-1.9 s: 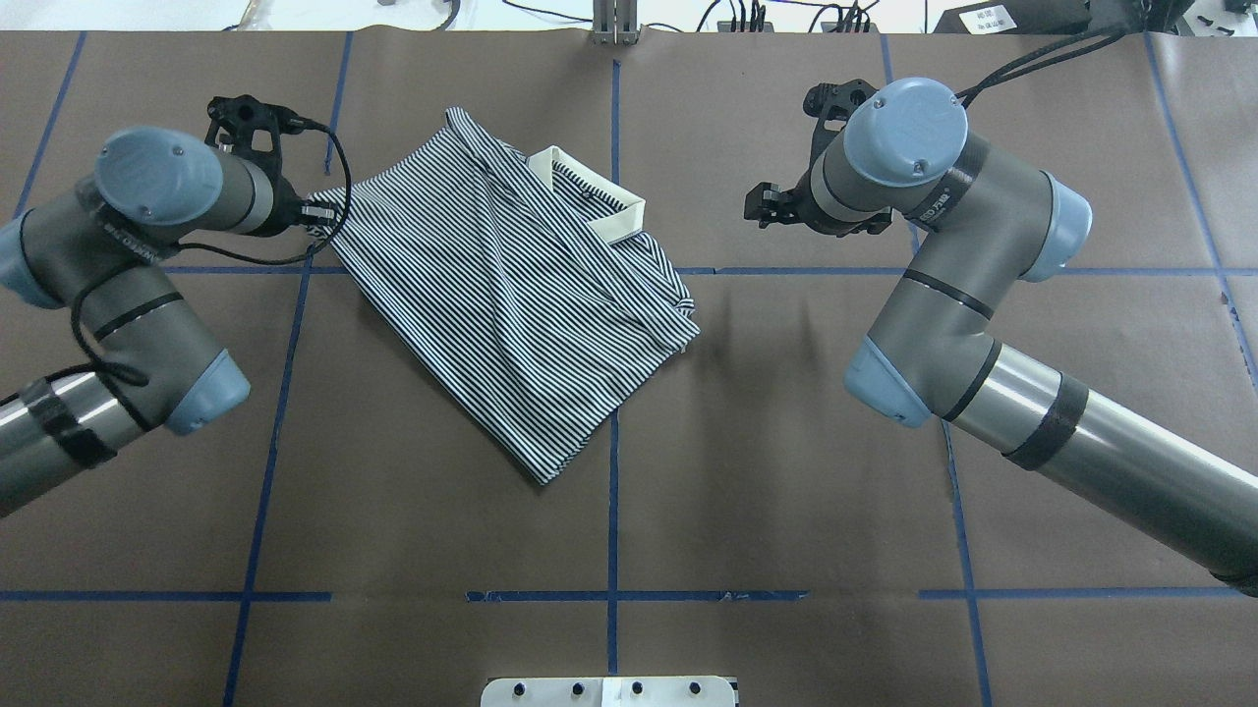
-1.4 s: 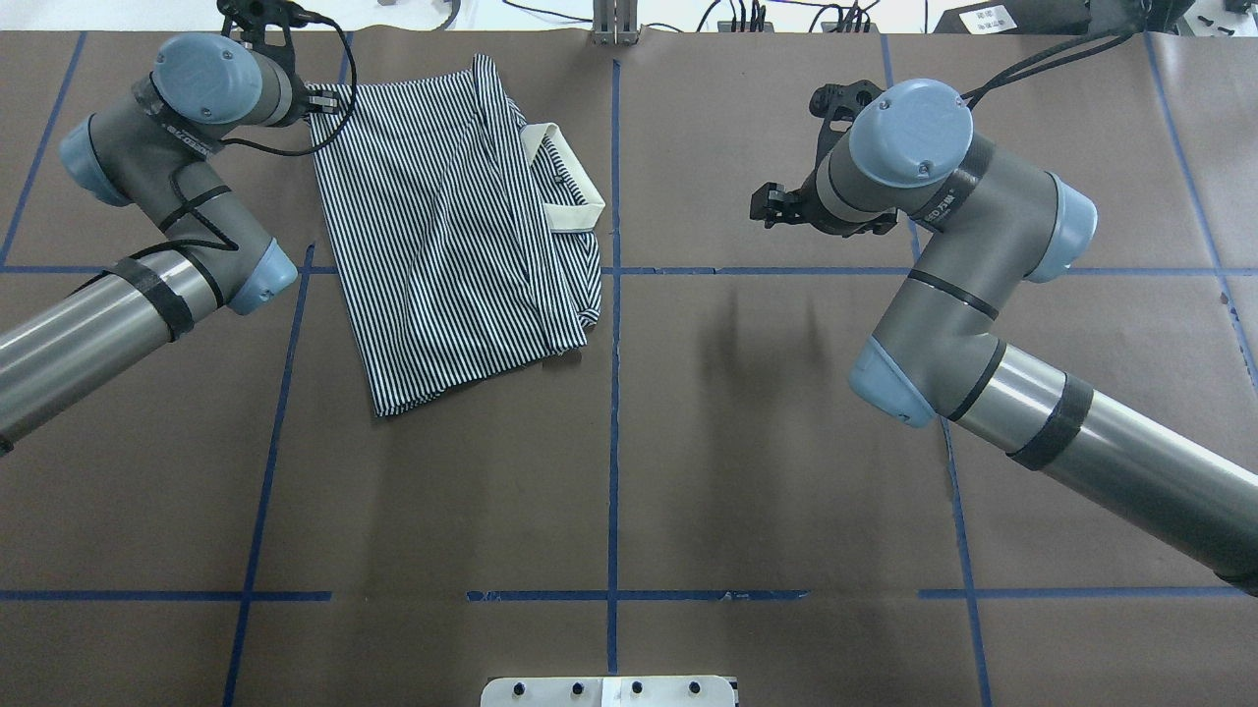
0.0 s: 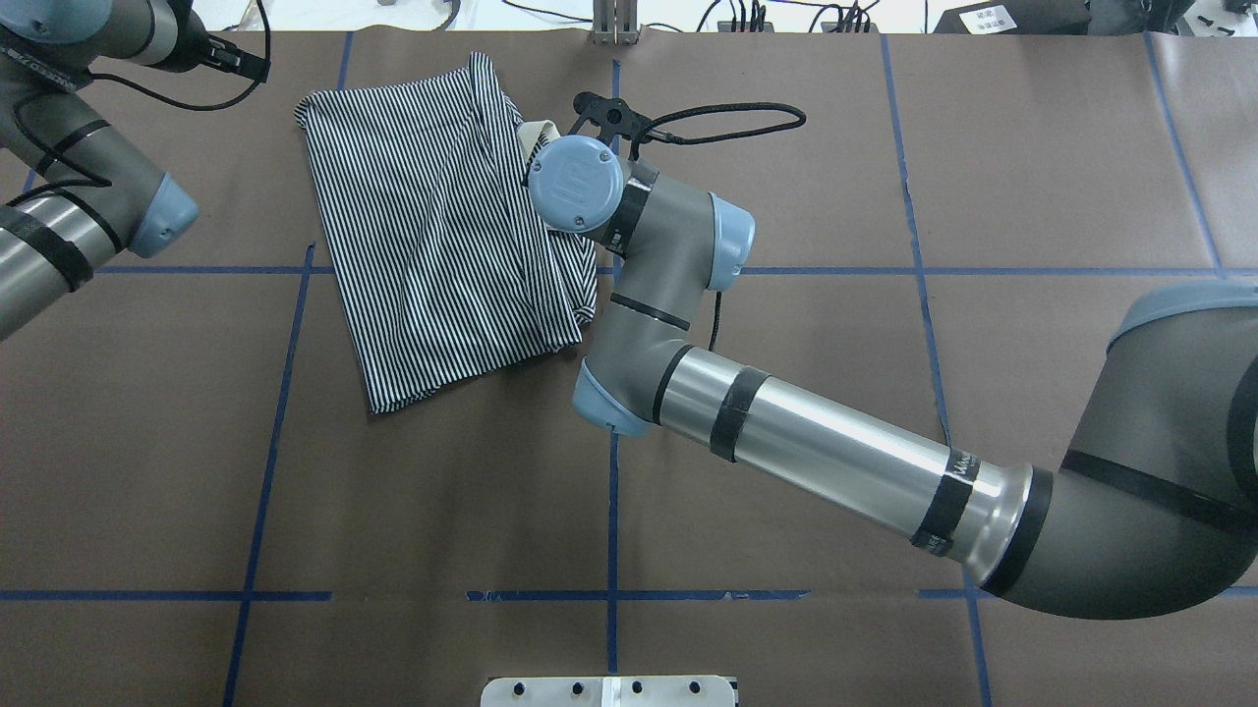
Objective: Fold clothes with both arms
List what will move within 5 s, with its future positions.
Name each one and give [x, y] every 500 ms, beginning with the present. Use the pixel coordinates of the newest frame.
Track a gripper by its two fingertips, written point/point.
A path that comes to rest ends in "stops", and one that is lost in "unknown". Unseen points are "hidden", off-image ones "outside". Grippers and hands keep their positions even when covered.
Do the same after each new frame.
striped shirt with cream collar: [448, 232] [448, 232] [448, 232] [448, 232] [448, 232] [455, 232] [496, 239] [544, 260] [592, 282] stops
robot's left gripper: [191, 42]/[260, 70] [192, 43]/[261, 71] [191, 43]/[260, 72] [191, 45]/[260, 74] [190, 46]/[258, 75] [189, 48]/[258, 76] [209, 67]/[277, 93] [226, 78]/[292, 104] [232, 80]/[298, 106] stops
robot's right gripper: [562, 193]/[619, 217] [561, 201]/[613, 223] [560, 203]/[608, 223] [555, 205]/[594, 222] [564, 210]/[591, 222] [583, 206]/[587, 208] [619, 217]/[624, 219] [688, 276]/[692, 278] [726, 309]/[734, 312] [707, 303]/[766, 314] [662, 317]/[737, 326]

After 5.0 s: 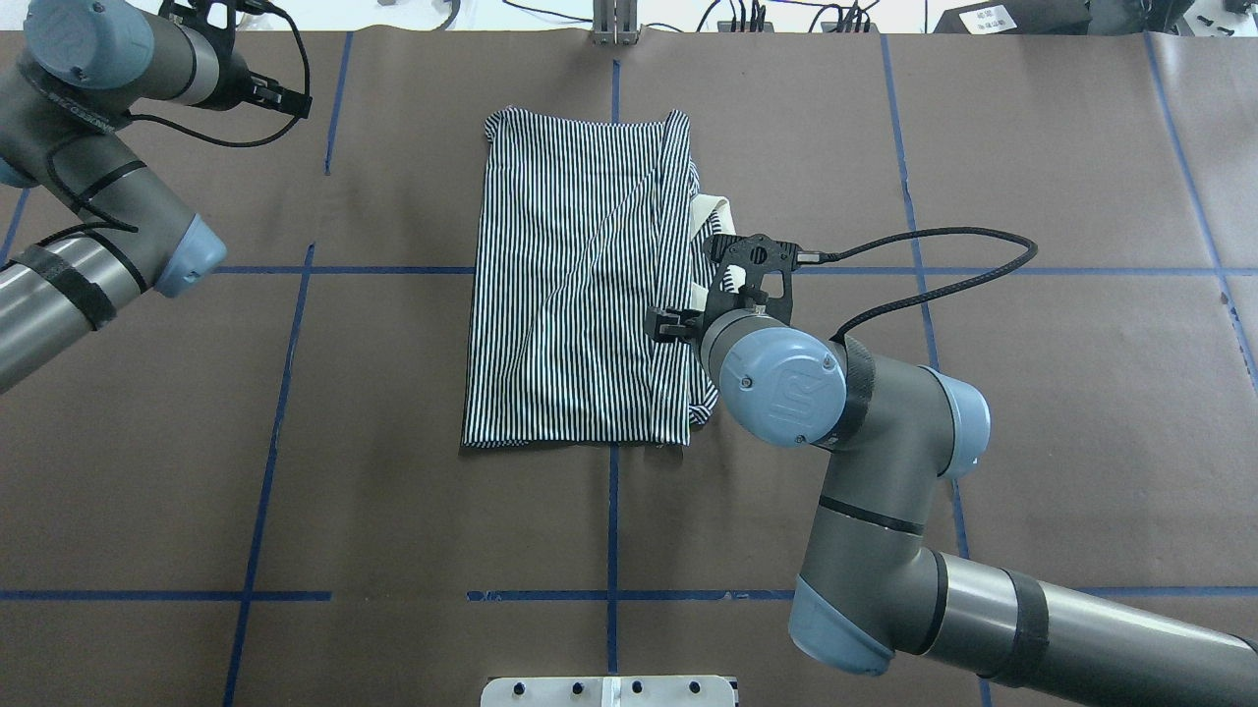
robot's left gripper: [238, 80]/[304, 106] [255, 117]/[317, 138] [216, 167]/[277, 188] [209, 175]/[270, 196] stops
robot's right gripper: [664, 317]/[738, 326] [633, 316]/[711, 317] [624, 346]/[697, 316] [627, 409]/[677, 365] [642, 434]/[677, 395] [646, 441]/[674, 408] [659, 426]/[667, 415] [666, 415]/[666, 414] [729, 428]/[730, 427] [720, 467]/[737, 458] [695, 431]/[762, 399]

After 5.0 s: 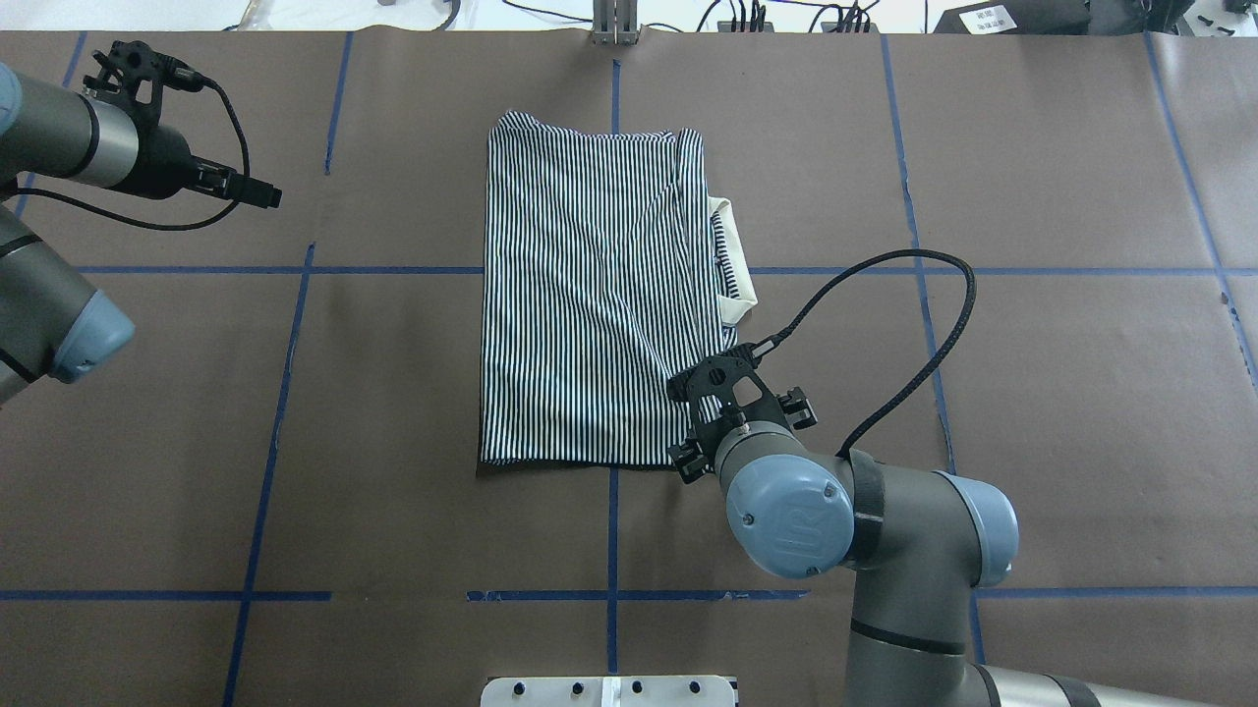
striped shirt with cream collar: [607, 297] [607, 297] [607, 297] [609, 298] [611, 300] [611, 300] [611, 300] [611, 300] [626, 300] [654, 299] [681, 299]
robot's right gripper: [696, 434]/[763, 402] [690, 402]/[755, 368] [693, 419]/[757, 385] [711, 419]/[770, 384] [758, 404]/[816, 367] [769, 380]/[830, 343] [691, 336]/[756, 306] [677, 326]/[739, 296] [716, 315]/[775, 280] [799, 286]/[855, 245] [801, 259]/[860, 220]

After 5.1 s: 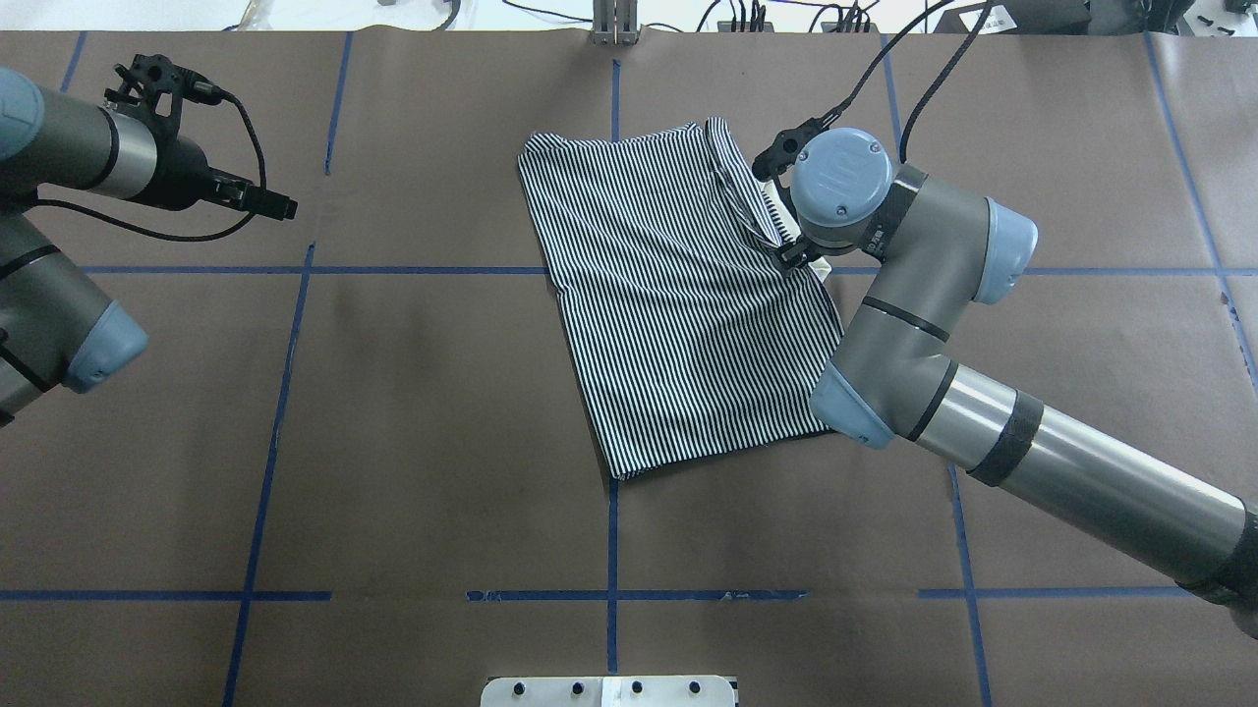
robot's left gripper: [234, 189]/[294, 211] [236, 188]/[295, 210] [237, 187]/[296, 209] [238, 185]/[298, 207] [264, 182]/[324, 199] [369, 237]/[431, 239] [471, 333]/[531, 316] [544, 402]/[581, 382] [566, 423]/[602, 401] [579, 429]/[616, 408] [588, 449]/[625, 429]
robot's right gripper: [796, 254]/[856, 215] [740, 239]/[803, 206] [744, 239]/[803, 204] [782, 225]/[838, 186] [843, 177]/[901, 136] [843, 167]/[900, 142] [859, 176]/[917, 168] [869, 182]/[927, 176] stops

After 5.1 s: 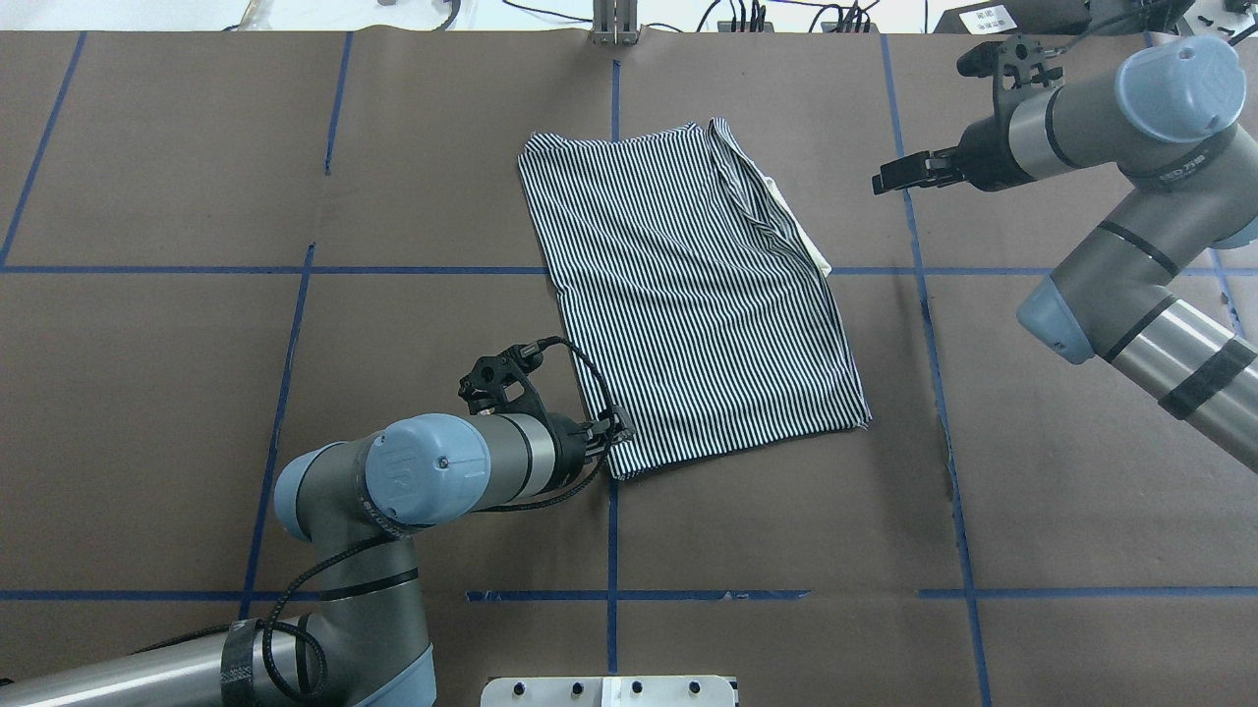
striped shirt with cream collar: [688, 298] [688, 298] [688, 298] [688, 298] [688, 298] [685, 300] [674, 303] [654, 317] [639, 328] stops
robot's left gripper: [590, 453]/[627, 433] [600, 459]/[630, 443] [603, 459]/[630, 445] [604, 465]/[631, 451] [607, 470]/[632, 457] [619, 463]/[620, 462] [586, 456]/[587, 455] [530, 466]/[531, 465] [502, 475]/[503, 474] [506, 479]/[508, 479] [515, 491]/[516, 491]
robot's right gripper: [874, 187]/[932, 180] [875, 188]/[932, 181] [876, 189]/[934, 182] [877, 190]/[935, 183] [880, 192]/[938, 186] [881, 193]/[939, 186] [883, 193]/[941, 191] [833, 216]/[892, 226] [751, 328]/[811, 358] [702, 390]/[755, 429] [697, 420]/[749, 456]

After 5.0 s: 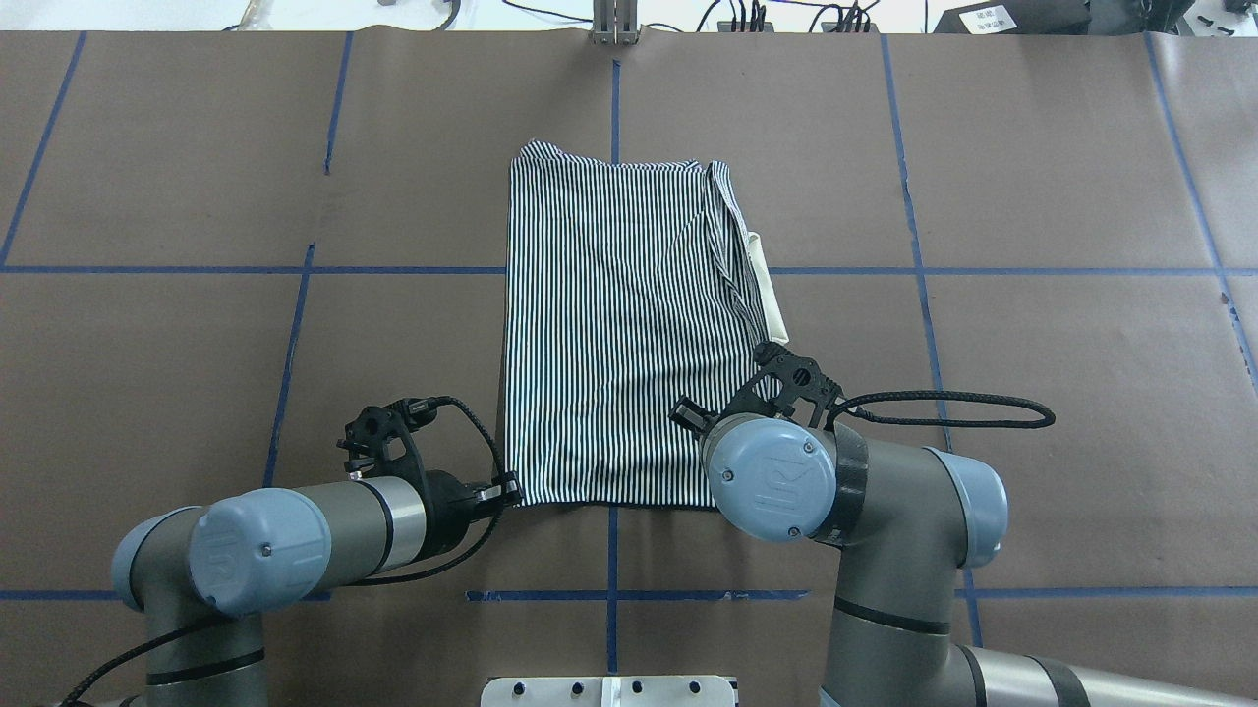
striped shirt with cream collar: [635, 334] [635, 335] [635, 336] [635, 338] [633, 347] [629, 356] [623, 386] [613, 438] [609, 415] stops
robot's left gripper: [515, 491]/[516, 490] [517, 496]/[518, 495] [518, 496]/[520, 496] [519, 501]/[521, 501] [523, 511]/[524, 510] [536, 512]/[537, 512] [529, 527]/[531, 527] [503, 534]/[505, 533] [505, 395]/[507, 394] [496, 336]/[498, 336] [494, 335]/[495, 335]
robot's right gripper: [697, 419]/[749, 455] [704, 445]/[754, 478] [708, 455]/[754, 483] [708, 456]/[749, 482] [725, 467]/[729, 469] [714, 459]/[716, 461] [715, 478]/[718, 480] [732, 508]/[736, 510] [721, 431]/[724, 433] [693, 376]/[695, 378] [675, 355]/[677, 357]

